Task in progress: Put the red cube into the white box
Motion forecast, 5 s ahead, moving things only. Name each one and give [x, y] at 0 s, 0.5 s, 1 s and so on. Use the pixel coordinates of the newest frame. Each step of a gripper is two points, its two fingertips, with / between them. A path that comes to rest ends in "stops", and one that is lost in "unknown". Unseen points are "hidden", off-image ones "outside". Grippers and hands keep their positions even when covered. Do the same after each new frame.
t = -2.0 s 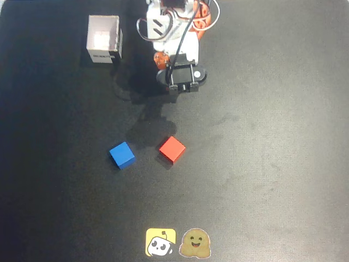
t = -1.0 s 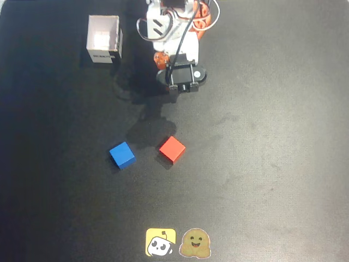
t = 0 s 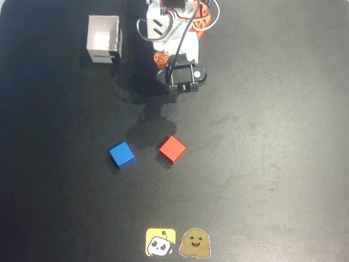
gripper: [177, 91]/[177, 91] [177, 92]/[176, 92] [174, 102]/[174, 102] [167, 117]/[165, 117] [171, 138]/[169, 139] [171, 142]/[167, 145] [178, 145]/[168, 154] [179, 149]/[165, 164] [182, 146]/[167, 163] [183, 139]/[169, 157] [182, 140]/[168, 158]

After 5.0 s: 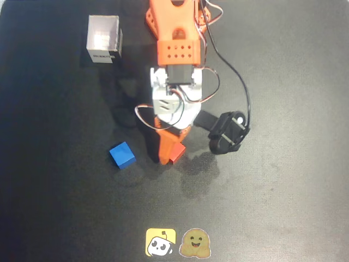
red cube: [172, 150] [172, 150] [174, 147] [165, 139] [136, 124] [108, 86] [95, 46] [99, 28] [98, 25] [95, 26] [97, 28]
gripper: [182, 139]/[169, 157] [179, 140]/[166, 158] [174, 144]/[167, 152] [168, 136]/[160, 144] [140, 127]/[130, 131] [116, 96]/[104, 95] [100, 58]/[88, 53] [109, 40]/[98, 34] [109, 29]/[98, 22] [106, 32]/[97, 24] [106, 33]/[97, 25]

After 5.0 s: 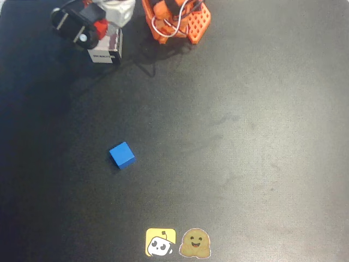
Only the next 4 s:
red cube: [97, 28] [105, 39] stops
gripper: [106, 33]/[97, 25] [106, 35]/[92, 23] [102, 34]/[102, 34] [119, 84]/[119, 84] [174, 100]/[174, 100] [182, 82]/[182, 82] [180, 89]/[180, 89] [177, 90]/[177, 91] [174, 90]/[174, 90]

